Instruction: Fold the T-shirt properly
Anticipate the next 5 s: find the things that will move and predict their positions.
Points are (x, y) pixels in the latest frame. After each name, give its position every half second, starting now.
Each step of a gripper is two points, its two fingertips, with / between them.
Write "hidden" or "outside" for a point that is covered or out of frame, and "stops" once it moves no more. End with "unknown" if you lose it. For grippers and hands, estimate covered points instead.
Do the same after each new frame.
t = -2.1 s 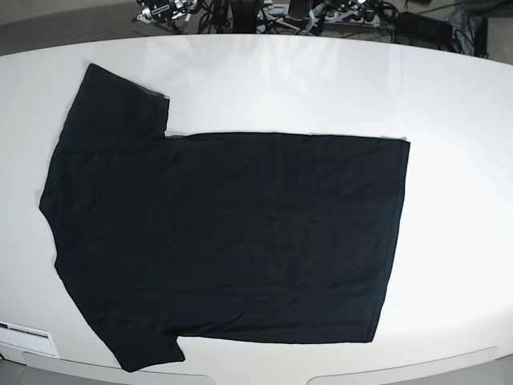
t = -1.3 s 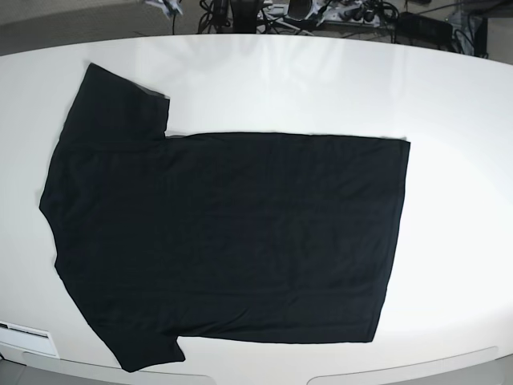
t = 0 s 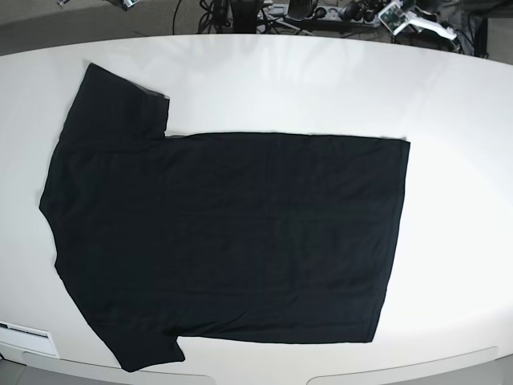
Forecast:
black T-shirt: (210, 227) (210, 227) (210, 227) (210, 227) (210, 228) (210, 229) (208, 210) (208, 183) (209, 152) (209, 179) (209, 194)
robot's left gripper: (379, 32)/(379, 31) (399, 90)/(398, 90) (418, 139)/(411, 107) (380, 135)/(380, 106) (369, 151)/(370, 124) (370, 133)/(370, 132) (377, 135)/(377, 134) (386, 85)/(386, 84) (370, 43)/(370, 42) (371, 123)/(371, 122) (378, 168)/(377, 167)
robot's right gripper: (126, 8)/(124, 9) (156, 54)/(155, 55) (159, 69)/(135, 89) (157, 71)/(132, 90) (133, 82)/(107, 99) (139, 94)/(114, 112) (118, 96)/(115, 98) (101, 46)/(99, 48) (89, 26)/(87, 28) (83, 110)/(81, 112) (92, 154)/(89, 155)

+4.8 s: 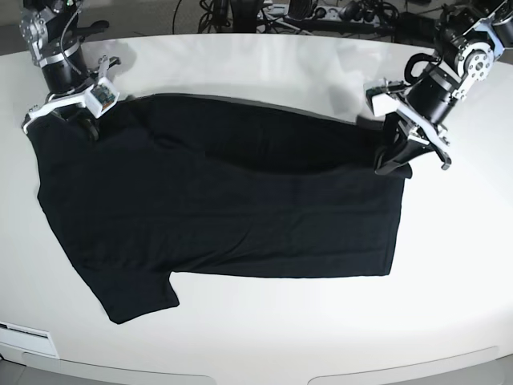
black T-shirt: (208, 192) (210, 196) (210, 197) (210, 197) (212, 184) (212, 152) (212, 144) (213, 136) (214, 133) stops
robot's left gripper: (373, 166)/(372, 165) (373, 176)/(372, 174) (373, 181)/(373, 181) (359, 176)/(359, 175) (352, 123)/(352, 122) (357, 100)/(357, 99) (364, 92)/(363, 91) (364, 69)/(363, 68) (372, 82)/(372, 81) (394, 117)/(393, 117) (434, 207)/(433, 207)
robot's right gripper: (92, 143)/(90, 145) (103, 170)/(94, 176) (96, 172)/(95, 173) (95, 154)/(94, 155) (104, 120)/(103, 121) (104, 76)/(103, 77) (97, 71)/(96, 71) (94, 70)/(93, 71) (83, 78)/(82, 78) (75, 102)/(73, 103) (75, 106)/(73, 107)

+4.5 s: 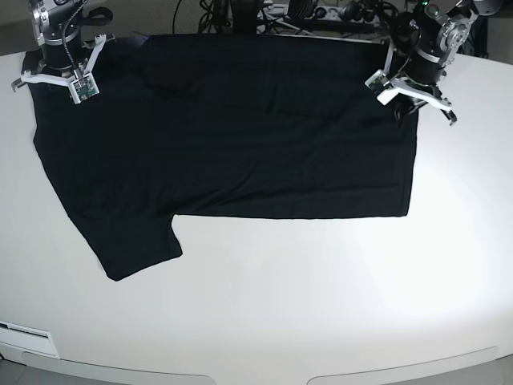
black T-shirt: (216, 132) (216, 132) (216, 132) (216, 132) (216, 132) (216, 132) (216, 132) (217, 129) (220, 124) (220, 112) (216, 105)
robot's left gripper: (394, 117)/(393, 117) (434, 207)/(433, 207) (417, 217)/(401, 218) (373, 207)/(366, 207) (369, 204)/(368, 204) (367, 204)/(366, 204) (364, 205)/(364, 205) (357, 205)/(356, 205) (347, 201)/(346, 201) (365, 185)/(365, 184) (374, 155)/(374, 155)
robot's right gripper: (75, 102)/(73, 103) (75, 106)/(73, 107) (78, 109)/(69, 113) (77, 118)/(68, 122) (78, 223)/(49, 228) (93, 262)/(73, 258) (120, 258)/(105, 255) (127, 259)/(125, 259) (102, 202)/(100, 203) (69, 188)/(67, 189) (69, 159)/(68, 160)

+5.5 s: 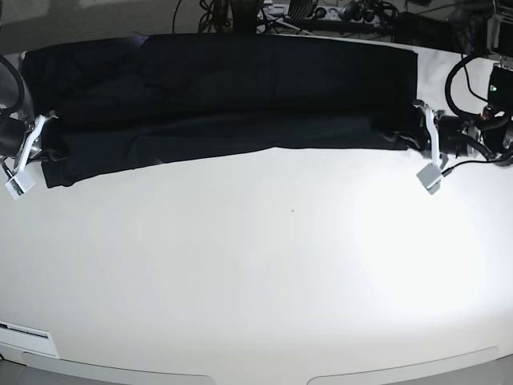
black T-shirt: (212, 99) (211, 98) (209, 97) (209, 96) (208, 95) (209, 97) (197, 105) (165, 124) (163, 133) (170, 133) (170, 134)
robot's left gripper: (375, 127)/(374, 127) (379, 112)/(378, 111) (379, 105)/(369, 93) (379, 104)/(369, 93) (379, 105)/(369, 93) (393, 146)/(381, 134) (399, 155)/(388, 143) (399, 155)/(387, 144) (383, 165)/(371, 155) (365, 154)/(352, 154) (315, 144)/(302, 141)
robot's right gripper: (69, 159)/(67, 160) (68, 153)/(66, 154) (68, 153)/(66, 154) (72, 131)/(56, 143) (48, 182)/(47, 183) (87, 144)/(86, 144) (107, 132)/(107, 132) (47, 147)/(46, 147) (61, 159)/(37, 156) (62, 161)/(39, 157) (59, 166)/(35, 163)

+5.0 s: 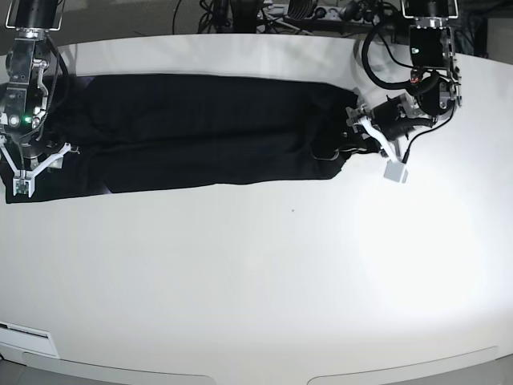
black T-shirt: (170, 134) (178, 136) (191, 138) (214, 142) (224, 145) (207, 146) (191, 146) (183, 146) (183, 145) (183, 140) (184, 139)
robot's left gripper: (316, 144)/(303, 142) (312, 156)/(310, 155) (384, 169)/(382, 169) (401, 181)/(399, 180) (387, 182)/(385, 181) (298, 176)/(298, 175) (263, 180)/(262, 179) (269, 196)/(261, 187) (258, 179)/(258, 179) (274, 174)/(273, 173) (282, 175)/(282, 175)
robot's right gripper: (59, 166)/(35, 163) (75, 176)/(50, 176) (78, 199)/(54, 203) (91, 163)/(90, 163) (103, 147)/(102, 147) (103, 146)/(102, 147) (104, 145)/(103, 145) (118, 140)/(103, 144) (119, 140)/(103, 144) (107, 182)/(88, 187) (54, 169)/(35, 160)

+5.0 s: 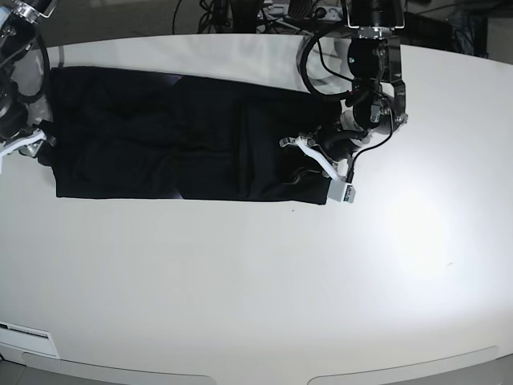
black T-shirt: (184, 139) (184, 139) (187, 139) (146, 144) (106, 150) (111, 153) (147, 155) (155, 154) (162, 152) (164, 148) (166, 144)
robot's left gripper: (282, 175)/(282, 175) (281, 174)/(280, 174) (280, 174)/(279, 174) (251, 173)/(247, 170) (279, 168)/(275, 165) (288, 164)/(284, 161) (288, 165)/(283, 162) (288, 167)/(284, 163) (288, 167)/(284, 163) (288, 169)/(284, 166) (279, 173)/(278, 173)
robot's right gripper: (53, 166)/(35, 157) (94, 139)/(81, 135) (110, 136)/(104, 135) (66, 143)/(63, 143) (10, 169)/(6, 168) (85, 200)/(81, 200) (123, 181)/(119, 182) (149, 174)/(146, 175) (160, 166)/(156, 168) (195, 142)/(179, 165) (166, 200)/(165, 201)

